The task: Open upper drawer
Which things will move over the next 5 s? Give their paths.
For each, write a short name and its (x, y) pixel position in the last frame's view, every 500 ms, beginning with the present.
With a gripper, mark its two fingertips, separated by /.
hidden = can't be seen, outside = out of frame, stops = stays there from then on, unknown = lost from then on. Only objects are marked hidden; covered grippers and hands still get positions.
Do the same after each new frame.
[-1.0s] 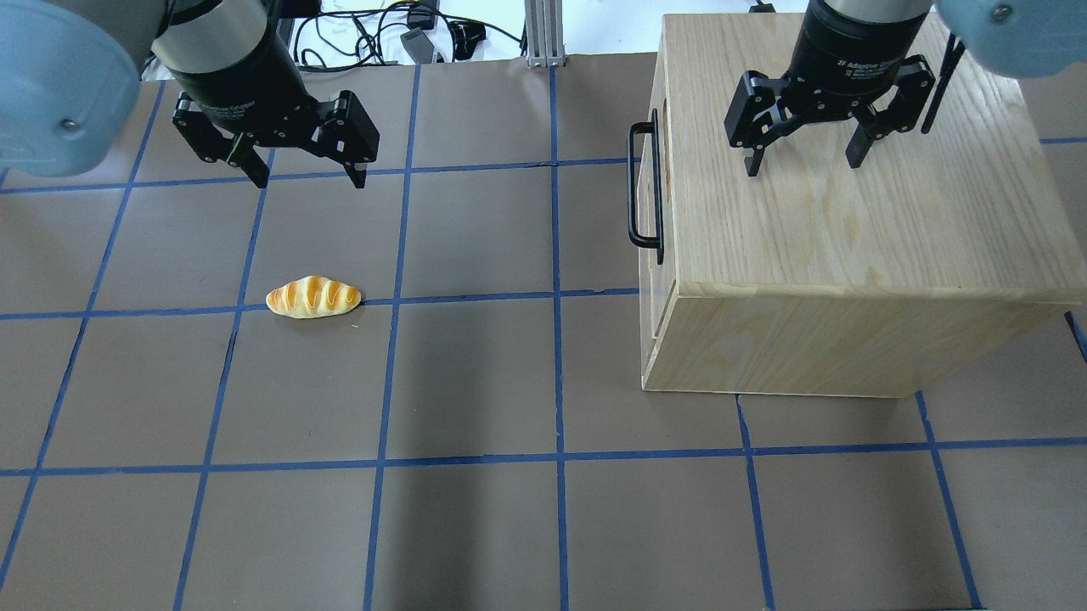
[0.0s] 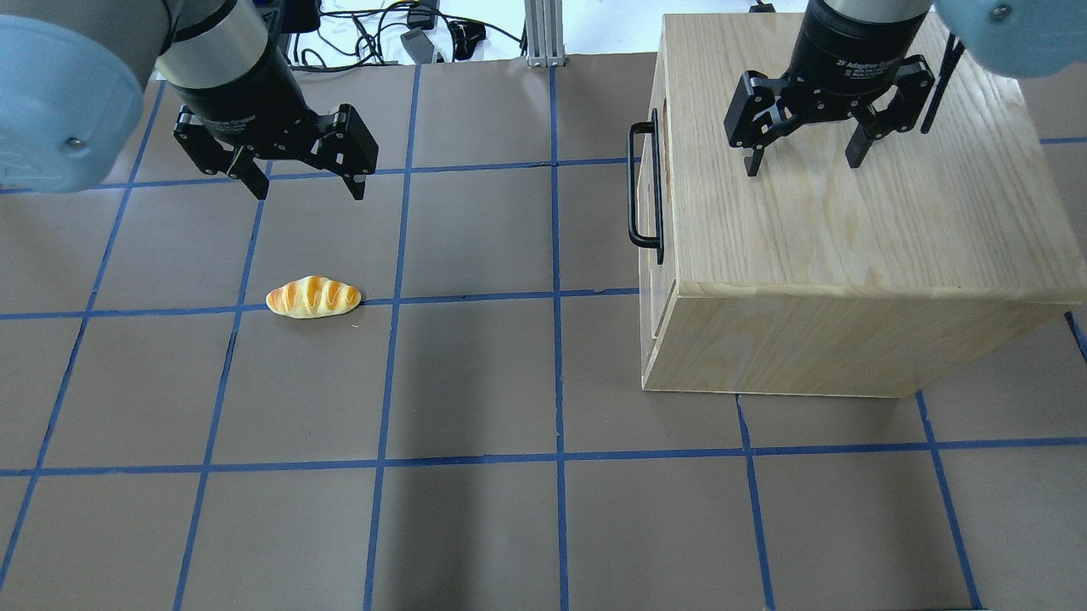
wooden upper drawer with black handle: (769, 183) (769, 183) (769, 183) (769, 183) (769, 183) (769, 183) (769, 183) (766, 183) (759, 183) (752, 183) (744, 183)
robot's left gripper: (269, 193)/(358, 192) (272, 190)/(360, 189) (281, 174)/(367, 170) (391, 148)/(461, 123) (490, 146)/(555, 113) (550, 158)/(615, 129) (576, 175)/(642, 151) (578, 181)/(644, 159) (572, 187)/(637, 167) (558, 196)/(623, 181) (546, 196)/(612, 183)

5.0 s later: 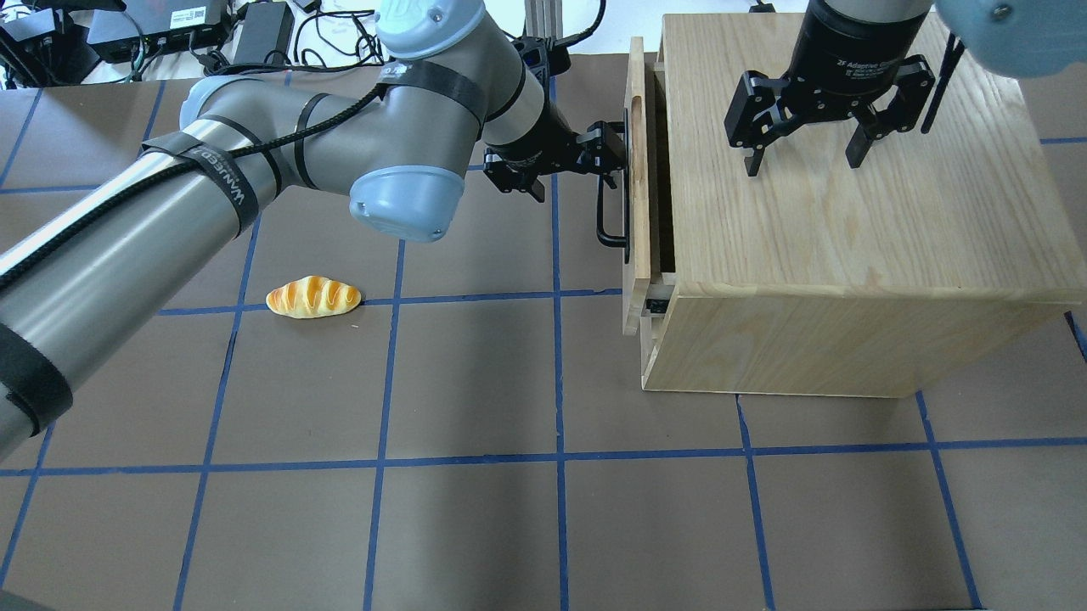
wooden upper drawer with black handle: (744, 183) (714, 184) (680, 185) (651, 185) (624, 185) (607, 185) stops
robot's left gripper: (544, 195)/(610, 182) (510, 184)/(575, 171) (483, 183)/(547, 170) (448, 182)/(511, 167) (417, 182)/(479, 165) (404, 181)/(466, 162) (380, 182)/(443, 161) (306, 186)/(379, 171) (250, 181)/(337, 171) (242, 178)/(331, 172) (232, 180)/(324, 177)

